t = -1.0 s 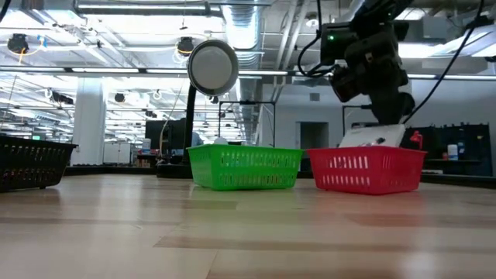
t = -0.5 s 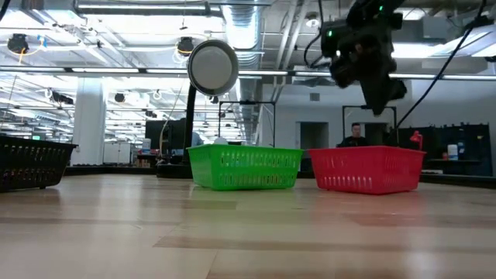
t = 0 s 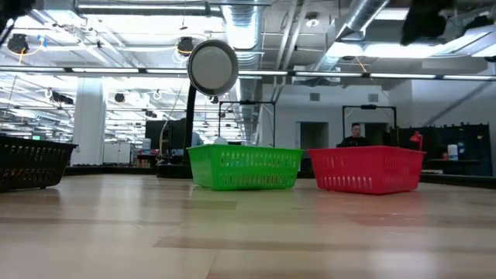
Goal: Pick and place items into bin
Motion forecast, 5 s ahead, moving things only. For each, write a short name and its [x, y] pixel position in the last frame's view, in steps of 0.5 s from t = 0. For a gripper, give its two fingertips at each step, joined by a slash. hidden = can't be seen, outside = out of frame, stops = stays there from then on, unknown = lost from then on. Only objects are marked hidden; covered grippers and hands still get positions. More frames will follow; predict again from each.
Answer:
robot's left gripper: outside outside outside outside outside outside [117, 3]/[117, 3] [123, 24]/[123, 24] [124, 49]/[124, 49] [124, 63]/[124, 63] [124, 63]/[124, 63]
robot's right gripper: [402, 38]/[401, 48] outside outside outside outside outside/[444, 13] outside/[437, 15] [456, 4]/[430, 21] [396, 61]/[389, 73] stops

